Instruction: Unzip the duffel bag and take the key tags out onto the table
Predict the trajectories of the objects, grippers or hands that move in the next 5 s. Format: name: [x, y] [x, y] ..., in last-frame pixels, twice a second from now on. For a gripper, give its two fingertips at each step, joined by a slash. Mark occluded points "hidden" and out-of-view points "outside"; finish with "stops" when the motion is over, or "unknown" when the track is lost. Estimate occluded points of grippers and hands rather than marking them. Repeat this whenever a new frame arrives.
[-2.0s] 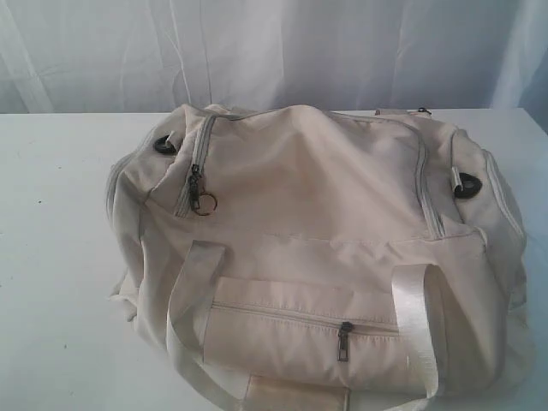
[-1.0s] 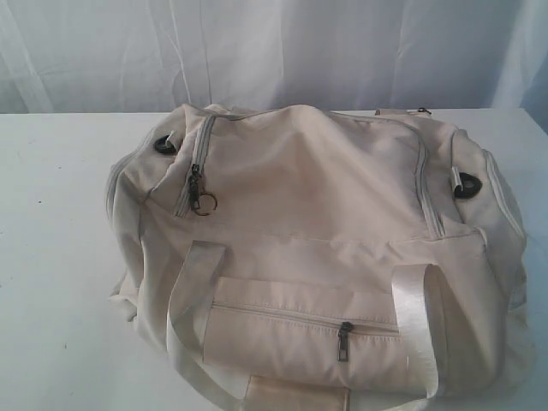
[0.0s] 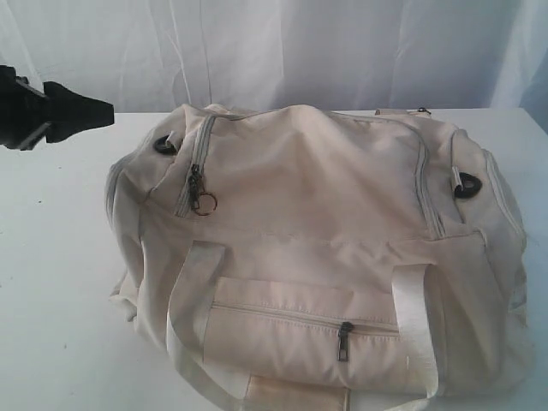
cream duffel bag: [319, 255] [319, 255] [319, 255] [319, 255] [317, 255] [314, 256] [263, 256] [220, 257] [204, 257] stops
robot's left gripper: [94, 122]/[121, 114] [145, 154]/[167, 145] [110, 130]/[134, 122] [131, 159]/[149, 145] [136, 166]/[152, 149] [168, 200]/[173, 199] [70, 173]/[74, 171] [22, 177]/[27, 174] outside/[3, 174] stops
robot's right gripper: outside outside outside outside outside outside [517, 192]/outside [140, 150]/[187, 129] [40, 210]/[77, 180] [18, 207]/[51, 178] [42, 209]/[72, 182]

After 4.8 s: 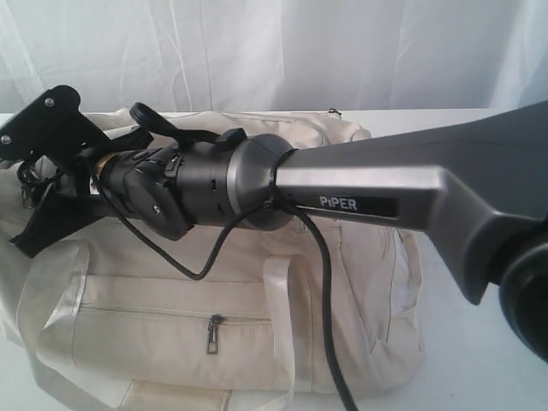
cream duffel bag: [200, 257] [200, 257] [200, 257] [204, 255] [205, 255] [205, 254] [205, 254] [206, 254] [208, 253] stops
robot's left gripper: outside/[0, 175] outside/[0, 175] outside/[1, 174] outside/[2, 165] outside [8, 133]/[41, 144] [9, 135]/[42, 145] [16, 174]/[34, 179] [26, 172]/[32, 174] [28, 170]/[34, 172] [34, 166]/[40, 168]
robot's right gripper: [36, 198]/[68, 171] [47, 202]/[62, 189] [37, 172]/[39, 171] [60, 119]/[61, 118] [75, 113]/[76, 111] [75, 113]/[76, 111] [73, 109]/[75, 108] [73, 108]/[74, 107] [112, 63]/[114, 62] [150, 67]/[151, 67] [159, 60]/[160, 60]

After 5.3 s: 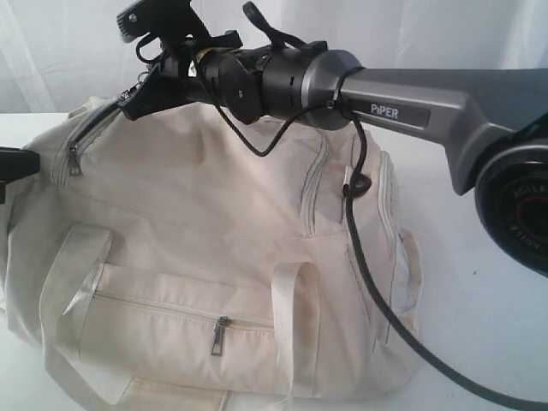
robot's left gripper: [34, 166]/[40, 168] [27, 176]/[34, 178] stops
robot's right gripper: [164, 67]/[165, 66] [191, 78]/[191, 78] [154, 95]/[170, 100] [110, 92]/[143, 120] [97, 110]/[127, 141] [104, 121]/[131, 153] [126, 115]/[140, 142] [109, 124]/[122, 150] [98, 127]/[118, 156] [117, 108]/[136, 147] [98, 114]/[119, 154]

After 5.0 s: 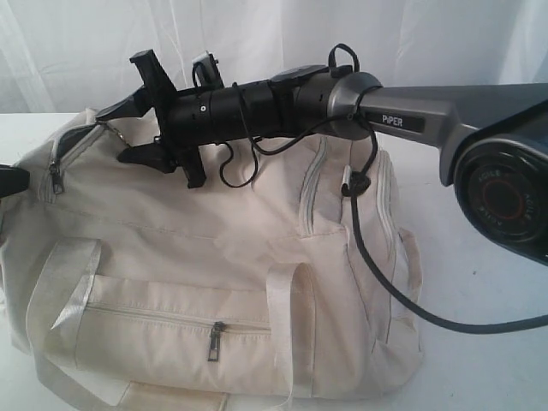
robot's left gripper: [25, 179]/[31, 181] [25, 180]/[31, 181] [24, 180]/[31, 182] [24, 180]/[31, 182] [24, 180]/[31, 182] [23, 180]/[30, 182] [24, 180]/[30, 182] [29, 176]/[35, 178] outside/[16, 152] [29, 87]/[65, 103] [106, 88]/[136, 101]
robot's right gripper: [98, 114]/[119, 154] [106, 138]/[125, 176] [119, 136]/[131, 165] [116, 126]/[126, 157] [121, 135]/[125, 145] [124, 139]/[125, 140] [132, 108]/[133, 109] [158, 66]/[159, 66] [161, 74]/[162, 75] [141, 74]/[142, 75] [136, 75]/[137, 75]

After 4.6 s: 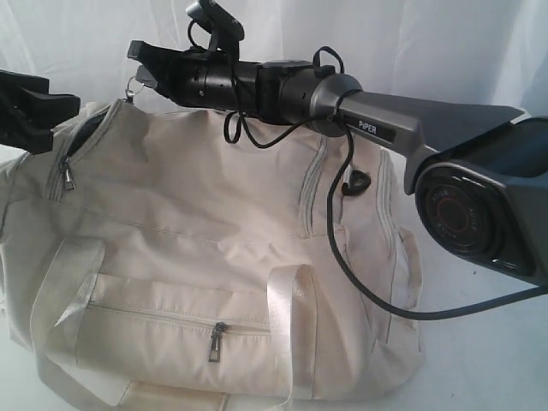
cream duffel bag: [208, 252] [208, 252] [208, 251] [206, 248] [205, 245] [205, 245] [202, 244] [201, 249] [201, 256] [201, 261] [201, 262]
robot's left gripper: [52, 91]/[87, 106] [112, 92]/[142, 105] [121, 123]/[125, 125] [86, 96]/[91, 97] [80, 94]/[85, 95] [82, 94]/[86, 95] [65, 93]/[69, 94] [63, 93]/[67, 94] [83, 145]/[87, 145] [87, 169]/[90, 170] [87, 169]/[90, 170]
robot's right gripper: [138, 75]/[139, 75] [135, 75]/[135, 76] [136, 74]/[137, 74] [151, 60]/[151, 61] [148, 63]/[148, 63] [164, 69]/[165, 70] [184, 74]/[185, 75] [274, 77]/[274, 77] [161, 47]/[183, 70] [127, 99]/[156, 118] [158, 148]/[186, 166]

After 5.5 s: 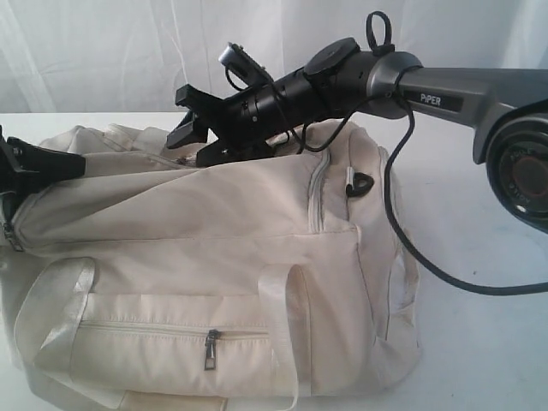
robot's left gripper: [87, 169]/[90, 170] [87, 169]/[90, 170] [86, 170]/[90, 170] [87, 171]/[90, 172] [87, 172]/[90, 172] [87, 172]/[90, 172] [87, 172]/[90, 172] [87, 172]/[90, 172] [89, 169]/[92, 170] [121, 104]/[147, 117] [118, 158]/[145, 170]
robot's right gripper: [167, 143]/[195, 161] [171, 111]/[198, 131] [161, 142]/[187, 163] [163, 163]/[191, 182] [167, 171]/[194, 188] [166, 179]/[192, 197] [162, 187]/[181, 197] [163, 180]/[164, 180] [147, 172]/[184, 182] [150, 175]/[185, 183] [151, 173]/[187, 180]

